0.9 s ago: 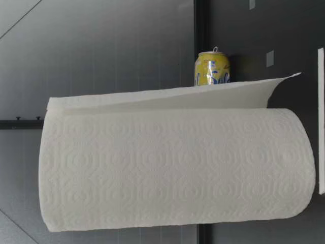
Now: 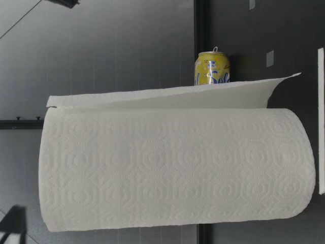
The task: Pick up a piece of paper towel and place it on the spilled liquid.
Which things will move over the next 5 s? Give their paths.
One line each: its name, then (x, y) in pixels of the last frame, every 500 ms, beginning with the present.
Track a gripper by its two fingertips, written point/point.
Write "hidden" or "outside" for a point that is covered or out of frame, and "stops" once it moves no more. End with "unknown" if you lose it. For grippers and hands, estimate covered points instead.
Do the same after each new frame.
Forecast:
white paper towel sheet: (173, 100) (173, 100) (170, 99) (172, 101) (172, 101) (170, 99) (169, 94) (172, 88) (199, 70) (226, 42) (231, 31)
left gripper: (16, 205)/(25, 207) (40, 194)/(47, 197) (42, 202)/(49, 205) (42, 199)/(49, 202) (42, 199)/(49, 202) (42, 199)/(49, 203) (42, 200)/(49, 203) (42, 201)/(49, 204) (43, 204)/(50, 207) stops
right gripper: (71, 8)/(79, 3) (24, 20)/(35, 14) (117, 70)/(130, 65) (146, 108)/(158, 104) (145, 114)/(157, 110) (140, 112)/(151, 108) (136, 100)/(147, 96) (150, 85)/(161, 82) (184, 50)/(194, 46) (217, 8)/(225, 8) (216, 0)/(223, 0)

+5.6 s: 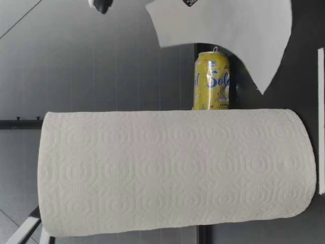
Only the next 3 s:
white paper towel sheet: (231, 25) (222, 19) (219, 23) (234, 24) stops
left gripper: (43, 203)/(50, 206) (43, 203)/(50, 206) (43, 203)/(50, 206) (43, 203)/(50, 206) (36, 204)/(44, 207) outside outside
right gripper: (206, 0)/(212, 0) outside (207, 13)/(212, 7) (211, 15)/(215, 10) (163, 18)/(168, 13) (124, 28)/(129, 24) outside

